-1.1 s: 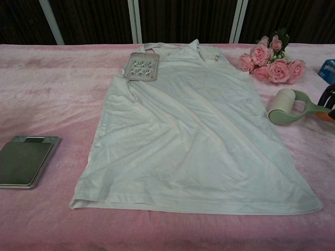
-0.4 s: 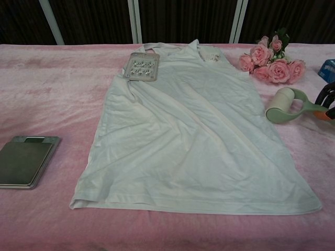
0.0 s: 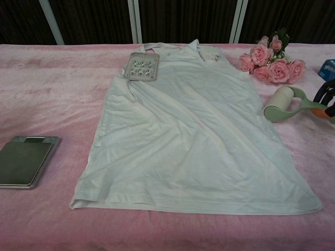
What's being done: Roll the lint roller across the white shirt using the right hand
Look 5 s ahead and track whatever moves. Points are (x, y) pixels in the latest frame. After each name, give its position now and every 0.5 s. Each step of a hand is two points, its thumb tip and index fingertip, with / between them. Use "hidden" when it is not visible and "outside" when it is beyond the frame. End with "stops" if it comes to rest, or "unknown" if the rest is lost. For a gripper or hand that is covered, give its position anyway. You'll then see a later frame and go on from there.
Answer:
green lint roller: (299, 105) (306, 89) (283, 84) (255, 92) (248, 96) (230, 96) (206, 95) (195, 97) (205, 100) (231, 104) (259, 109)
right robot hand: (327, 112)/(314, 102) (334, 96)/(321, 87) (311, 83)/(294, 75) (277, 86)/(263, 81) (267, 92)/(254, 86) (247, 91)/(236, 85) (221, 88)/(211, 83) (209, 92)/(200, 86) (221, 94)/(211, 88) (251, 98)/(238, 93) (284, 103)/(266, 97)

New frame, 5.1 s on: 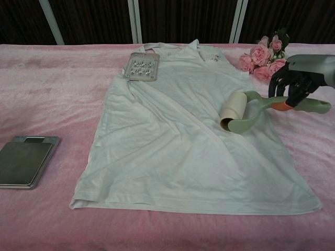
green lint roller: (264, 110) (252, 113) (219, 111) (184, 112) (175, 112) (199, 110) (231, 111) (261, 114) (283, 115) (294, 98) (311, 97)
right robot hand: (290, 104)/(271, 98) (277, 107)/(259, 101) (240, 105)/(226, 100) (202, 106)/(191, 101) (193, 106)/(183, 101) (220, 105)/(208, 100) (254, 106)/(240, 101) (286, 109)/(269, 104) (310, 110)/(290, 104) (322, 94)/(303, 89) (334, 95)/(321, 90)

